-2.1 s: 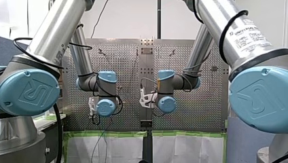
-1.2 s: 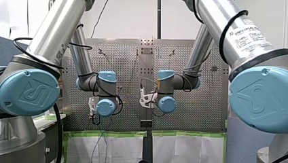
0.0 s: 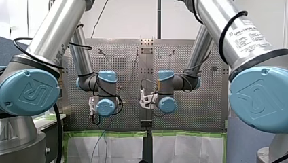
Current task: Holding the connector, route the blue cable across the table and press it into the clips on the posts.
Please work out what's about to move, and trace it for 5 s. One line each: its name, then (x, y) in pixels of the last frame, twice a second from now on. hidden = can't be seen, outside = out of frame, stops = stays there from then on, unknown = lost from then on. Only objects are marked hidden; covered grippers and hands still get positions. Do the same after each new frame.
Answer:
thin blue cable with connector: (110, 124) (110, 126) (109, 127) (108, 127) (108, 123) (107, 117) (105, 113) (103, 109) (103, 108) (102, 106) (102, 106)
robot's left gripper: (117, 98) (117, 98) (114, 106) (113, 107) (115, 97) (111, 81) (103, 72) (97, 63) (95, 59) (94, 54) (90, 52)
robot's right gripper: (154, 98) (155, 108) (155, 109) (155, 109) (147, 96) (142, 80) (138, 66) (133, 64) (128, 64) (124, 59) (122, 54)

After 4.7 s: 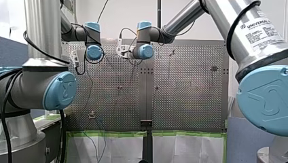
robot's left gripper: (93, 54) (91, 52) (90, 50) (90, 52) (91, 53) (91, 54) (90, 57) (92, 61) (93, 58) (94, 51) (101, 49)

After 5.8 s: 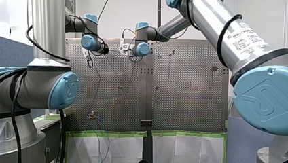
thin blue cable with connector: (105, 105) (104, 105) (104, 105) (104, 106) (102, 107) (102, 108) (102, 109) stops
robot's left gripper: (107, 49) (109, 50) (108, 51) (107, 54) (105, 57) stops
robot's right gripper: (129, 53) (128, 53) (128, 53) (128, 54) (128, 59) (128, 62) (129, 65) (131, 71) (132, 73) stops

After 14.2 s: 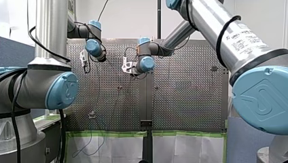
robot's left gripper: (104, 58) (102, 61) (99, 65) (98, 67) stops

